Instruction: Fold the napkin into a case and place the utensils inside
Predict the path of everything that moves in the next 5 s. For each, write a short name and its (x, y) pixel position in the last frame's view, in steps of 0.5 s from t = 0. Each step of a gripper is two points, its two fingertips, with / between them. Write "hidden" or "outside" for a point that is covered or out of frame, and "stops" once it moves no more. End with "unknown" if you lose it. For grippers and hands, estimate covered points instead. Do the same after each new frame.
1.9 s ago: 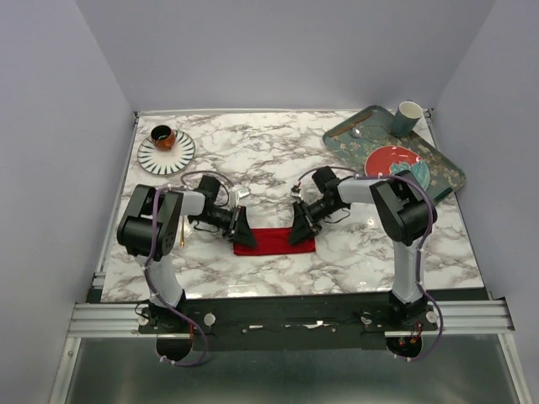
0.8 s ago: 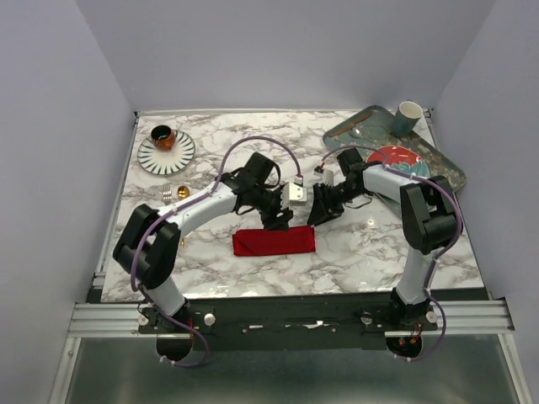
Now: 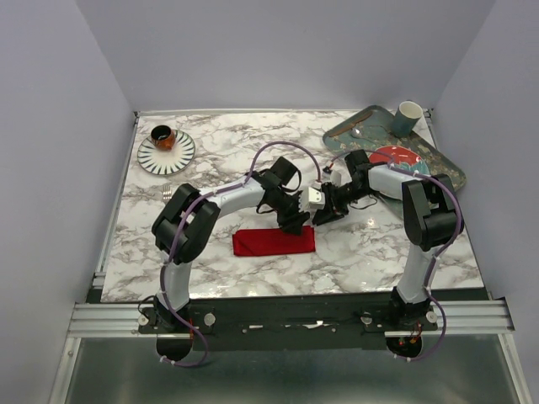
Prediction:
robot's left gripper: (301, 223)/(301, 235) (300, 231)/(299, 234) (300, 234)/(300, 234) (299, 240)/(299, 240) (298, 240)/(298, 240) (290, 247)/(290, 247) stops
robot's right gripper: (313, 222)/(316, 223) (313, 223)/(316, 224) (314, 223)/(316, 224) (310, 231)/(311, 231) (306, 240)/(307, 240) (306, 237)/(307, 238) (306, 231)/(308, 231) (304, 227)/(307, 226) (298, 230)/(301, 227) stops

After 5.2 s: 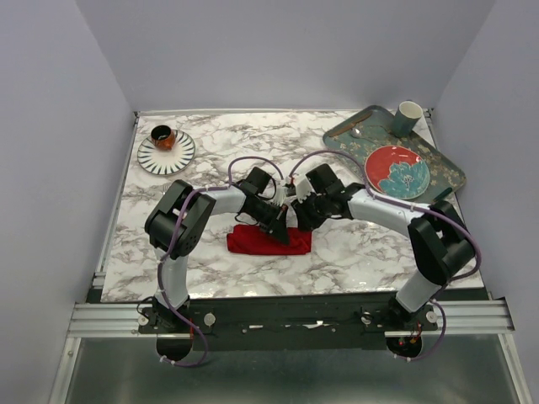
robot's left gripper: (289, 243)/(289, 243) (290, 243)/(290, 243) (289, 242)/(289, 242) (289, 242)/(289, 242) (289, 242)/(289, 242) (293, 237)/(293, 237) (290, 230)/(292, 231) (281, 230)/(284, 231) (292, 235)/(292, 235) (294, 233)/(295, 233) (299, 229)/(299, 229)

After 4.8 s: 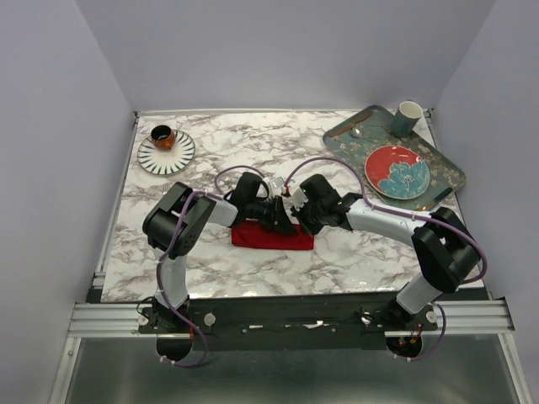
robot's left gripper: (296, 231)/(297, 231) (299, 231)/(299, 231) (297, 230)/(298, 229) (252, 210)/(258, 211) (234, 211)/(236, 220) (257, 222)/(256, 230) (264, 224)/(263, 234) (266, 224)/(265, 233) (265, 232)/(265, 233) stops
robot's right gripper: (302, 229)/(302, 229) (302, 230)/(302, 230) (301, 231)/(301, 231) (301, 235)/(301, 234) (290, 224)/(296, 217) (273, 211)/(278, 207) (269, 216)/(273, 213) (269, 221)/(272, 218) (270, 224)/(270, 224) (270, 229)/(270, 229) (270, 230)/(270, 230)

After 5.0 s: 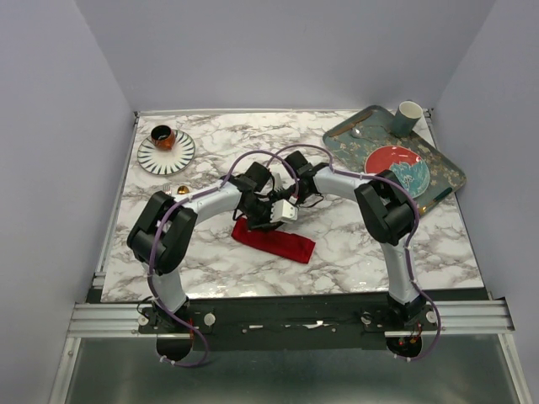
red cloth napkin: (274, 240) (274, 240) (274, 239) (278, 232) (283, 226) (288, 207) (291, 188) (289, 190) (285, 197) (283, 201) (283, 206)
robot's left gripper: (268, 232)/(268, 232) (268, 231)/(268, 231) (268, 230)/(268, 230) (269, 229)/(269, 229) (243, 180)/(250, 190) (221, 186)/(237, 197) (214, 185)/(231, 194) (213, 185)/(230, 195) (211, 187)/(229, 197) (226, 181)/(232, 185) (255, 191)/(257, 193)
robot's right gripper: (270, 229)/(270, 229) (280, 227)/(284, 225) (277, 232)/(282, 230) (280, 233)/(280, 233) (286, 224)/(286, 224) (293, 197)/(293, 197) (297, 178)/(297, 178) (292, 191)/(292, 191) (283, 214)/(286, 206) (291, 203)/(297, 196) (303, 221)/(307, 216)

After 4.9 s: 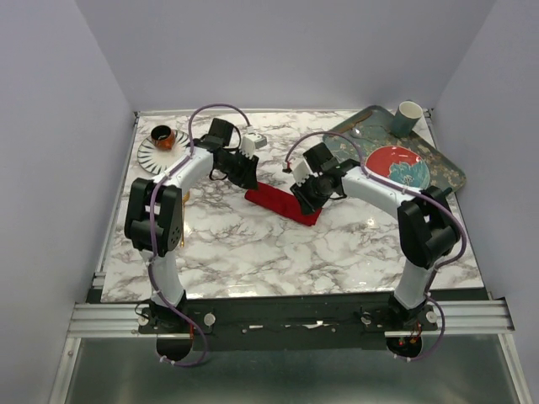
red cloth napkin: (283, 204) (282, 212) (282, 213) (281, 216) stops
robot's left gripper: (254, 186)/(257, 188) (252, 196)/(255, 198) (227, 193)/(234, 197) (244, 201)/(250, 206) (256, 195)/(263, 199) (209, 160)/(230, 168) (146, 188)/(172, 190) (146, 175)/(171, 179) (172, 200)/(186, 202) (177, 207)/(185, 208) (186, 205)/(186, 205)
robot's right gripper: (303, 214)/(307, 209) (295, 236)/(300, 230) (302, 220)/(314, 209) (299, 231)/(310, 222) (284, 250)/(294, 241) (288, 238)/(300, 225) (302, 196)/(321, 181) (301, 171)/(321, 158) (303, 197)/(321, 187) stops

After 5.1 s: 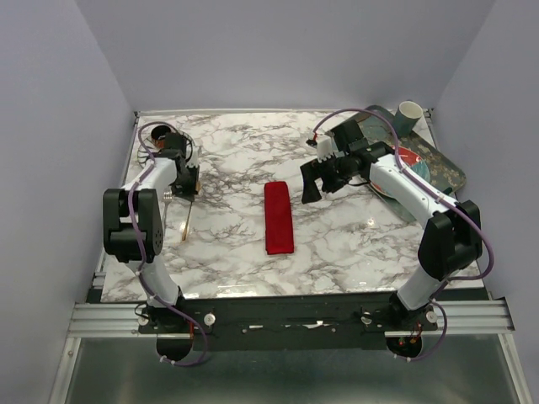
gold spoon: (190, 207) (242, 167) (268, 170) (270, 184) (270, 195) (270, 202) (269, 209) (269, 216) (269, 220) stops
robot's left gripper: (193, 199)/(193, 199) (245, 151)/(245, 151) (271, 158)/(271, 158) (271, 172)/(271, 172) (270, 190)/(270, 190) (270, 194)/(270, 194) (270, 201)/(270, 201) (269, 207)/(269, 207) (269, 213)/(271, 213) (253, 180)/(262, 180) (150, 192)/(158, 192)
robot's right gripper: (303, 200)/(322, 190) (306, 199)/(324, 189) (317, 203)/(337, 196) stops

